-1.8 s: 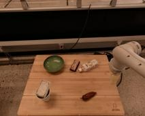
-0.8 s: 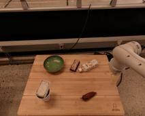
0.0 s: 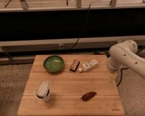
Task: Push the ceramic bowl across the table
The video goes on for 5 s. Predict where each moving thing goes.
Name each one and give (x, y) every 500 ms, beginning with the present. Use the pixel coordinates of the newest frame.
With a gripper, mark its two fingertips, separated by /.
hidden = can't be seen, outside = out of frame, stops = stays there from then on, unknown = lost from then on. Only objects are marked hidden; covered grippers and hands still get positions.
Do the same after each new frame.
robot's right gripper: (108, 81)/(103, 65) (101, 77)/(96, 62) (92, 74)/(87, 60) (88, 71)/(82, 57) (85, 69)/(79, 56) (81, 67)/(75, 54) (79, 66)/(72, 54) (77, 65)/(71, 53) (76, 65)/(70, 54) (75, 65)/(69, 54) (74, 64)/(68, 53)

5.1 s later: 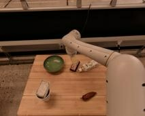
robot's right gripper: (74, 64)/(67, 53) (74, 64)/(67, 53) (73, 63)/(66, 53) (71, 61)/(67, 55) (69, 58)/(69, 57) (70, 59)/(69, 58) (70, 60)/(70, 59) (70, 61)/(69, 60) (68, 62)/(68, 61) (67, 63)/(66, 62) (65, 63)/(64, 63)

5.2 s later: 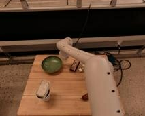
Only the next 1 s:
green ceramic bowl: (52, 65) (49, 65) (46, 66)
robot's right gripper: (64, 64)/(63, 63) (61, 64)/(61, 63) (58, 65)/(58, 64)

